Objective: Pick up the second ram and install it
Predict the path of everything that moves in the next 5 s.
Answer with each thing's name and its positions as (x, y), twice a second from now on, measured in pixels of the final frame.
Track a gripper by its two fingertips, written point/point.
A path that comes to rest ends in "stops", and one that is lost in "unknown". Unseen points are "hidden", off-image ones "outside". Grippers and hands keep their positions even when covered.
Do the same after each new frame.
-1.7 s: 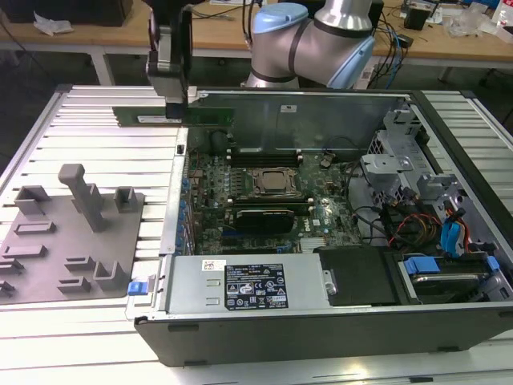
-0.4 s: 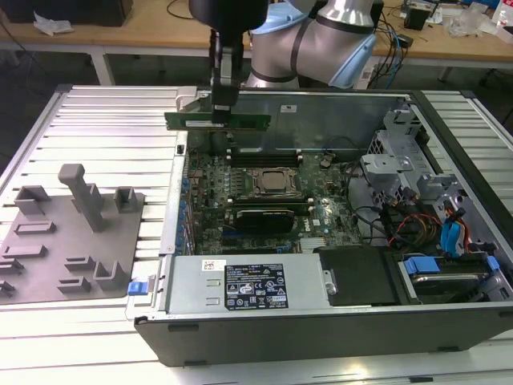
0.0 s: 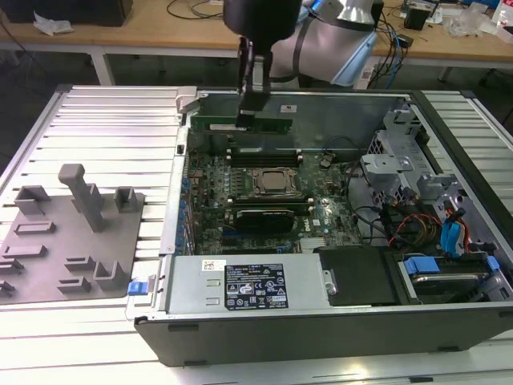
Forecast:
green RAM stick: (242, 126) (258, 132) (271, 137) (281, 140) (294, 144) (303, 148) (310, 152) (314, 158) (315, 162) (314, 164) (313, 166)
gripper: (243, 121)/(243, 123) (262, 129)/(262, 130) (271, 132)/(271, 134) (284, 137)/(284, 138) (299, 141)/(299, 142) (307, 145)/(307, 146) (314, 148)/(314, 150) (319, 158)/(320, 160) stops

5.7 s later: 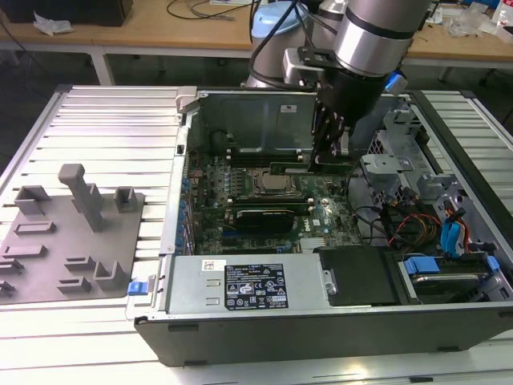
green RAM stick: (311, 169) (308, 172) (301, 174) (300, 177) (298, 180) (297, 182) (295, 185) (294, 187) (292, 189) (284, 191) (276, 192)
gripper: (314, 166)/(315, 167) (313, 169)/(314, 171) (303, 172)/(303, 174) (302, 175)/(302, 176) (301, 177)/(301, 179) (300, 180)/(300, 181) (298, 183)/(298, 184) (297, 185)/(297, 186) (294, 186)/(294, 188) (284, 190)/(285, 191) (278, 191)/(278, 192)

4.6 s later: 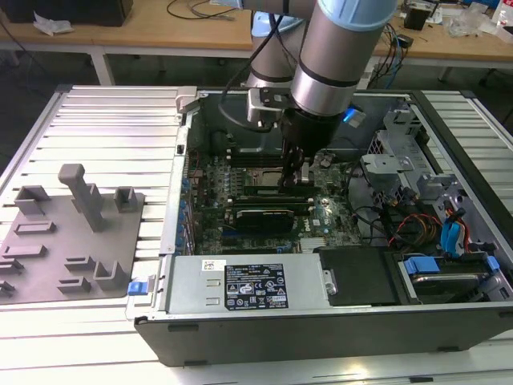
green RAM stick: (282, 192) (275, 193) (274, 196) stops
gripper: (283, 190)/(283, 191) (276, 191)/(277, 193) (274, 195)/(275, 196) (274, 196)/(274, 197) (274, 196)/(274, 197) (274, 195)/(274, 196) (274, 196)/(274, 197) (274, 196)/(274, 197) (274, 197)/(274, 198) (274, 192)/(274, 197) (276, 178)/(276, 178)

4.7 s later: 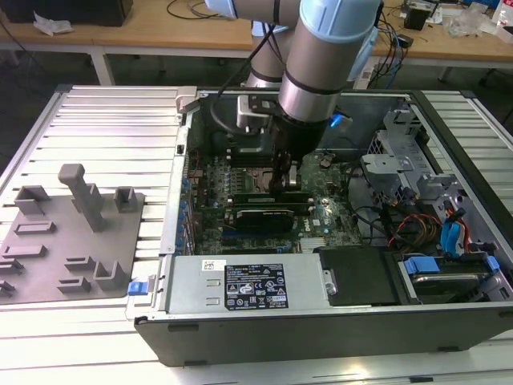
gripper: (274, 188)/(275, 193) (276, 178)/(276, 178) (283, 178)/(283, 178) (284, 178)/(284, 178) (284, 178)/(284, 178) (287, 181)/(287, 181) (296, 186)/(296, 186) (299, 190)/(299, 190) (298, 195)/(298, 195) stops

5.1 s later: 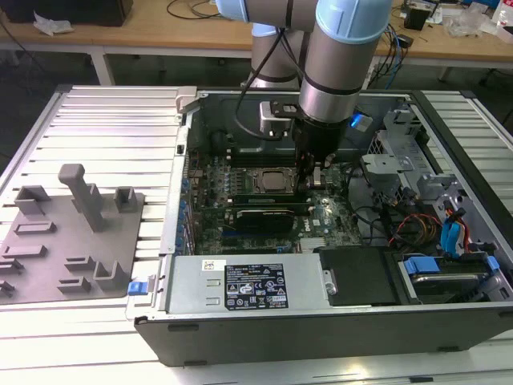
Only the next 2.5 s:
gripper: (300, 195)/(300, 195) (289, 193)/(289, 194) (258, 198)/(258, 198) (256, 195)/(256, 196) (263, 192)/(263, 192) (269, 180)/(269, 180)

